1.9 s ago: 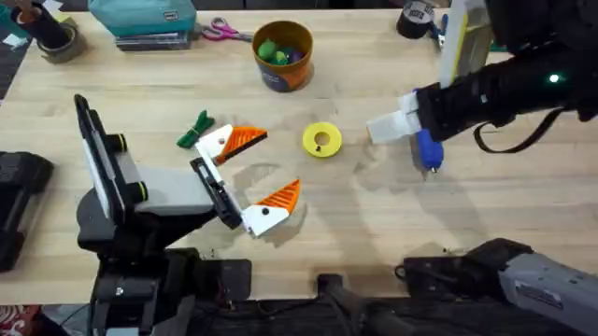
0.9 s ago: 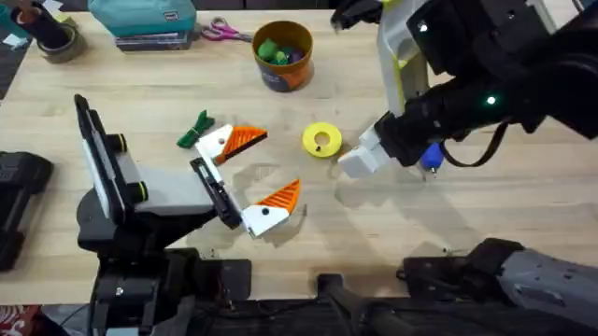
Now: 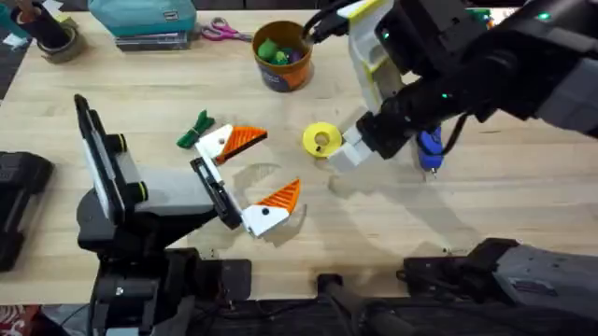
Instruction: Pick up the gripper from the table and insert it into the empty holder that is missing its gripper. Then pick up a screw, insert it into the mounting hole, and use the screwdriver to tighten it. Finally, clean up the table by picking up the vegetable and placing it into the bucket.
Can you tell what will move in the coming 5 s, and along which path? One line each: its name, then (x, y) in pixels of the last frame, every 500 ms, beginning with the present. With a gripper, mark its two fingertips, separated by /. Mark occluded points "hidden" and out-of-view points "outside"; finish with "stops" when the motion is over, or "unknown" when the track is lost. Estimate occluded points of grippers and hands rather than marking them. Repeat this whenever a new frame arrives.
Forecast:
right gripper: (333, 163)/(333, 165) (321, 158)/(321, 160) (313, 155)/(313, 157) (315, 159)/(315, 155) (313, 161)/(314, 151) (314, 159)/(315, 150) (314, 157)/(315, 149) (315, 155)/(316, 149) (316, 153)/(316, 149) stops

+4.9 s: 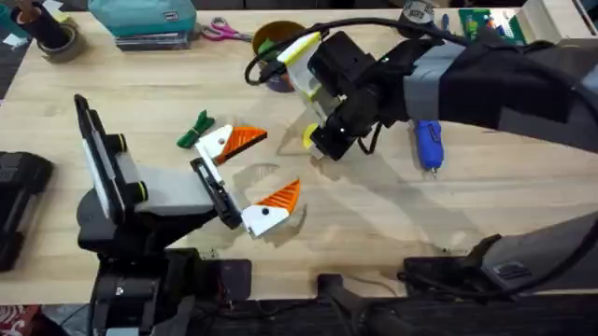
right gripper: (317, 151)/(317, 148) (318, 142)/(318, 140) (308, 119)/(308, 117) (296, 93)/(296, 91) (284, 67)/(284, 65) (237, 114)/(237, 112) (229, 128)/(229, 126) (226, 128)/(226, 127) (219, 128)/(219, 126) (214, 129)/(214, 127) (213, 129)/(213, 127)

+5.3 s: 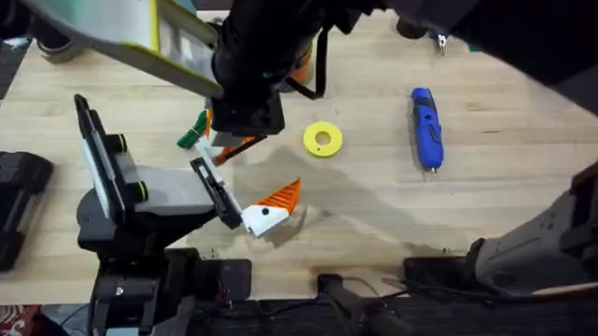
right gripper: (212, 129)/(212, 127) (214, 133)/(214, 131) (215, 136)/(215, 135) (217, 138)/(217, 136) (219, 139)/(219, 137) stops

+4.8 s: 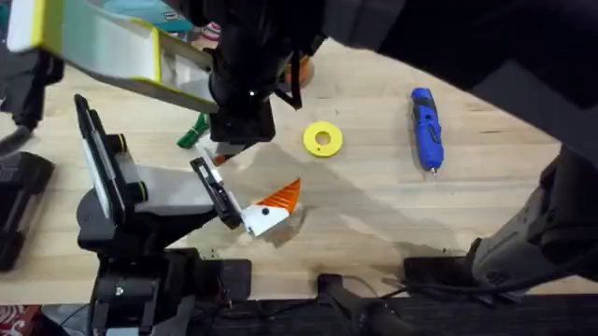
small black screw: hidden hidden hidden hidden (221, 141) (221, 141) (221, 141) (221, 141) (224, 145) (231, 156) (236, 164)
left gripper: (267, 134)/(300, 178) (267, 134)/(300, 178) (267, 134)/(300, 178) (267, 134)/(300, 178) (267, 134)/(300, 178) (267, 134)/(299, 179) (267, 134)/(299, 179) (267, 134)/(299, 179) (270, 138)/(296, 175) (277, 146)/(289, 164) (282, 153)/(283, 156)
right gripper: (221, 142)/(221, 140) (221, 144)/(221, 139) (225, 158)/(218, 128) (228, 164)/(218, 115) (247, 150)/(235, 84) (297, 143)/(283, 78) (317, 142)/(304, 78) (321, 153)/(312, 90) (324, 158)/(316, 99) (324, 155)/(318, 97) (335, 137)/(334, 94)

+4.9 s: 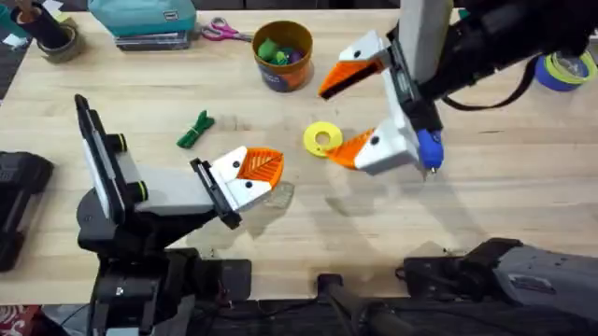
blue electric screwdriver: (427, 130) (427, 130) (427, 130) (427, 130) (427, 130) (427, 130) (428, 127) (427, 80) (425, 4) hidden hidden
right gripper: (325, 153)/(320, 95) (377, 86)/(398, 84) (415, 87)/(457, 85) (407, 115)/(452, 115) (398, 122)/(445, 120) (403, 123)/(440, 121) (415, 119)/(439, 118) (415, 113)/(439, 113) outside outside outside

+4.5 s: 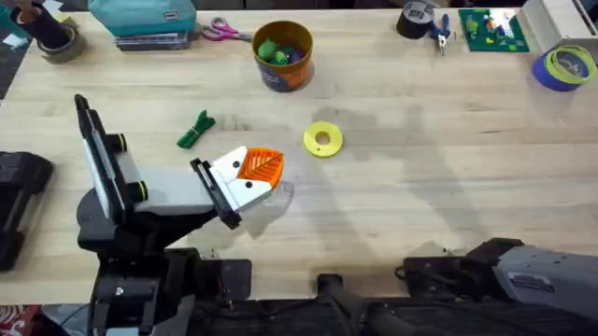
blue electric screwdriver: hidden hidden hidden (189, 22) (193, 41) (194, 56) (187, 55) (190, 60) (185, 70) (184, 74) (184, 76)
right gripper: outside outside outside outside outside (148, 18)/(170, 5) (157, 48)/(180, 11) (168, 63)/(191, 20) (165, 81)/(186, 32) (165, 86)/(186, 36) (166, 87)/(186, 37)

